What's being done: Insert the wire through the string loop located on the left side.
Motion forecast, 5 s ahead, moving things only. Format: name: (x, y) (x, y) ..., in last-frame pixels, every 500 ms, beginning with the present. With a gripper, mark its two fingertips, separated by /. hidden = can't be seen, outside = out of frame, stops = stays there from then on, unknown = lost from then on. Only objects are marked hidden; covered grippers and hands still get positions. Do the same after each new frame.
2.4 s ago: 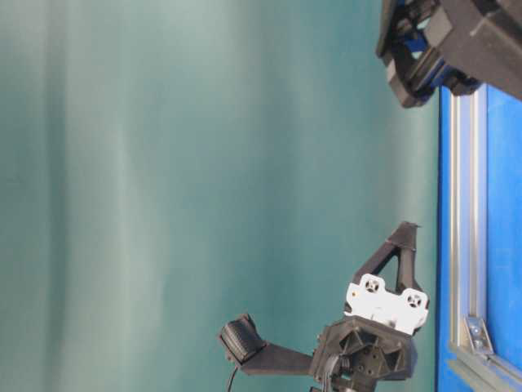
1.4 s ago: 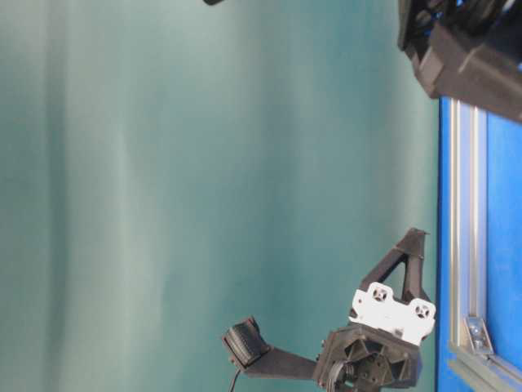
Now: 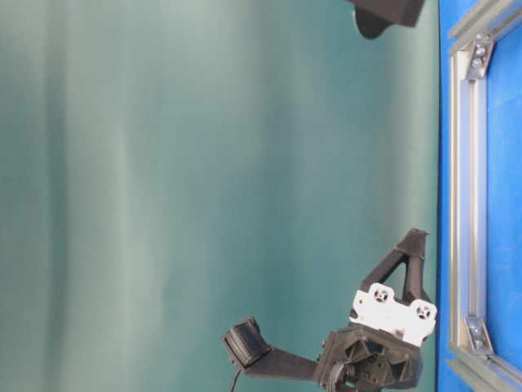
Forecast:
left gripper: (423, 231)/(417, 229) (424, 232)/(418, 229) (425, 232)/(419, 229) (429, 235)/(423, 233) (431, 236)/(424, 234) (432, 235)/(425, 233) (434, 235)/(427, 232) stops

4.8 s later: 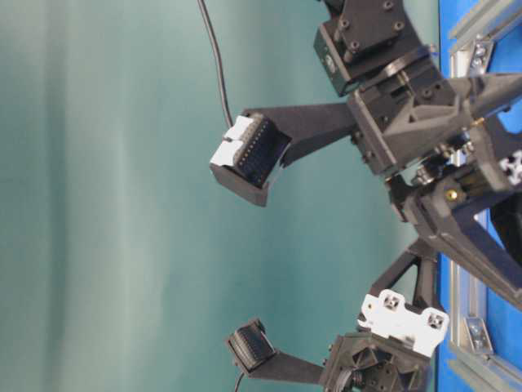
left gripper: (436, 233)/(429, 230) (436, 233)/(429, 230) (436, 233)/(429, 230) (436, 233)/(429, 230) (436, 233)/(429, 230) (436, 233)/(429, 230) (436, 233)/(429, 230) (436, 255)/(429, 252) outside outside outside

